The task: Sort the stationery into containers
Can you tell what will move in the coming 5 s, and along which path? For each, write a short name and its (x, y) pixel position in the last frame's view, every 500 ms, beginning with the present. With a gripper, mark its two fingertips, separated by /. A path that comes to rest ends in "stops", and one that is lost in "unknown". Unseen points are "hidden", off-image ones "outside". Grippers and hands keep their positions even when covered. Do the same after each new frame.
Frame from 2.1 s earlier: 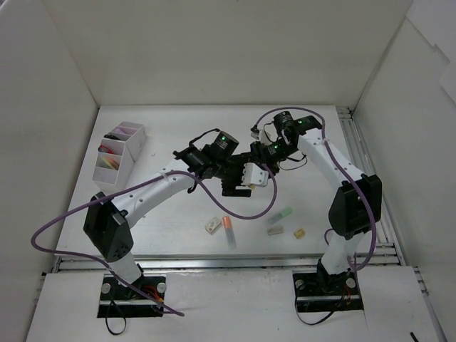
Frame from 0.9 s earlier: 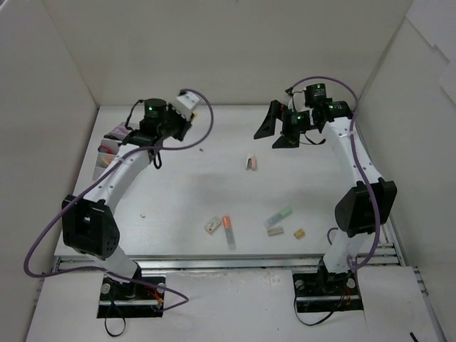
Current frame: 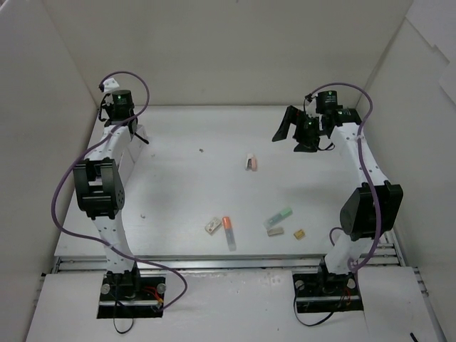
robot's left gripper: (117, 117)/(119, 116) (117, 120)/(119, 119) (118, 122)/(120, 121) (119, 123)/(120, 122) (120, 124)/(122, 123) (120, 123)/(122, 122) (121, 130)/(123, 129) (114, 128)/(121, 123) (108, 127)/(128, 114) (112, 125)/(134, 113) (121, 126)/(145, 116)
robot's right gripper: (273, 139)/(293, 149) (275, 144)/(294, 153) (276, 144)/(296, 153) (276, 144)/(296, 153) (277, 143)/(297, 152) (277, 144)/(297, 152) (277, 144)/(297, 152) (277, 147)/(297, 155) (278, 147)/(299, 156) (281, 152)/(302, 159) (276, 164)/(299, 170)

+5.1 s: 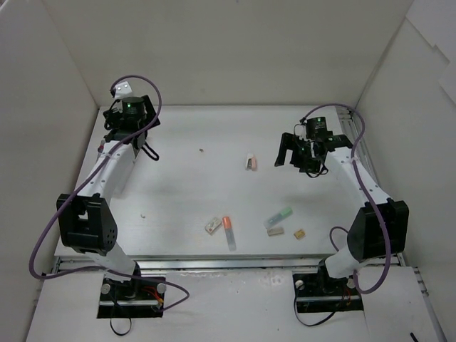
orange highlighter: (229, 233) (229, 233) (229, 233) hidden hidden (221, 175) (214, 170) (193, 152) (139, 118) (129, 124) (123, 128)
robot's left gripper: (125, 127)/(149, 117) (166, 154)/(191, 153) (152, 177)/(177, 171) (151, 185)/(176, 178) (172, 181)/(195, 179) (196, 160)/(216, 159) (215, 156)/(217, 156) (190, 135)/(193, 134) (131, 106)/(134, 105) (120, 114)/(122, 112) (108, 112)/(110, 110)
robot's right gripper: (275, 165)/(297, 170) (258, 179)/(280, 177) (228, 234)/(246, 218) (228, 238)/(233, 234) (234, 214)/(237, 212) (220, 183)/(223, 180) (214, 174)/(217, 171) (216, 159)/(236, 150) (236, 152)/(257, 146) (239, 147)/(259, 142) (240, 145)/(260, 141)

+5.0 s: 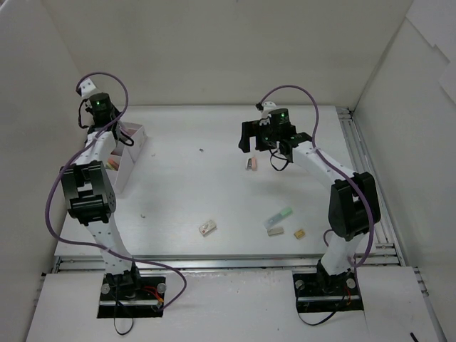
green highlighter: (278, 217) (278, 217) (278, 217) (278, 217) (278, 217) (278, 217) (274, 210) (261, 192) (238, 167) (229, 150) (230, 148)
robot's left gripper: (108, 111)/(110, 110) (113, 119)/(115, 117) (111, 127)/(120, 120) (102, 122)/(119, 108) (120, 111)/(143, 101) (143, 125)/(169, 119) (154, 141)/(180, 137) (153, 142)/(179, 138) (190, 138)/(212, 137) (207, 143)/(224, 140) (207, 138)/(225, 137)
robot's right gripper: (240, 145)/(260, 141) (244, 143)/(264, 140) (245, 144)/(265, 141) (246, 146)/(266, 142) (262, 166)/(284, 167) (276, 208)/(299, 216) (268, 214)/(283, 218) (263, 194)/(266, 194) (231, 165)/(234, 164) (224, 148)/(227, 146) (227, 148)/(230, 146)

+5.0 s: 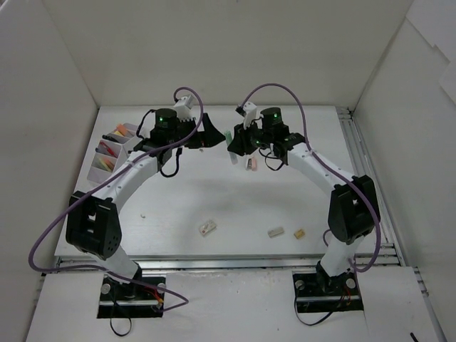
green highlighter: (231, 148) (226, 149) (209, 142) (152, 110) hidden hidden hidden hidden hidden hidden (125, 131)
robot's left gripper: (207, 138)/(225, 137) (218, 138)/(228, 137) (217, 135)/(219, 135) (143, 97)/(145, 96) (122, 107)/(124, 106) (120, 114)/(123, 113) (120, 125)/(125, 123) (110, 126)/(131, 119) (135, 118)/(160, 113) (174, 170)/(198, 173) (194, 217)/(217, 229)
robot's right gripper: (228, 148)/(230, 146) (221, 147)/(223, 145) (213, 147)/(228, 137) (231, 138)/(248, 131) (243, 143)/(262, 137) (245, 145)/(263, 139) (247, 149)/(266, 143) (248, 148)/(267, 141) (253, 165)/(274, 161) (264, 184)/(286, 183) (263, 184)/(285, 184)

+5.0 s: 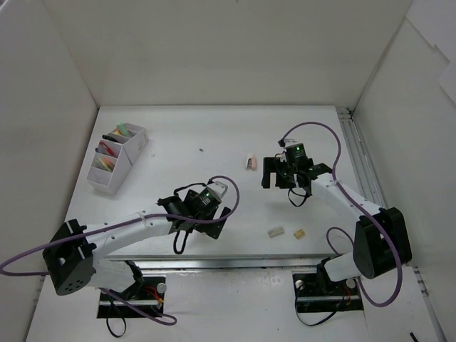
robot's left gripper: (194, 217)/(217, 229) (199, 220)/(213, 227) (202, 225)/(209, 229) (196, 208)/(201, 209) (158, 120)/(162, 119) (139, 115)/(143, 113) (131, 119)/(134, 117) (134, 127)/(137, 125) (135, 129)/(139, 124) (132, 130)/(138, 122) (149, 113)/(170, 103)
robot's right gripper: (263, 184)/(285, 184) (263, 184)/(285, 184) (264, 183)/(286, 183) (266, 182)/(289, 181) (269, 169)/(292, 169) (274, 160)/(296, 163) stops

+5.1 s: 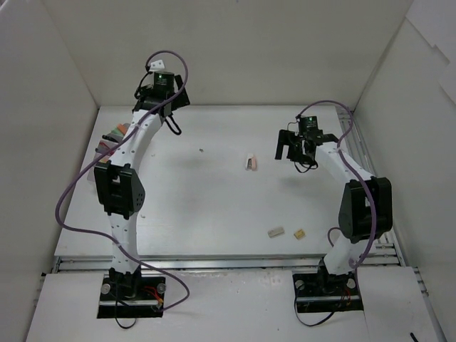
robot's left gripper: (160, 108)/(183, 100) (219, 135)/(241, 142) (242, 150)/(262, 156) (244, 161)/(255, 165) (245, 163)/(250, 165) (205, 128)/(211, 128) (143, 114)/(148, 112) (134, 124)/(138, 121) (131, 123)/(134, 120) (133, 127)/(136, 124) (133, 127)/(137, 122)
robot's right gripper: (277, 158)/(299, 162) (289, 176)/(311, 184) (292, 183)/(315, 191) (294, 185)/(317, 192) (294, 185)/(318, 192) (293, 180)/(316, 187) (277, 164)/(300, 169) (273, 156)/(294, 161) (273, 155)/(295, 161) stops

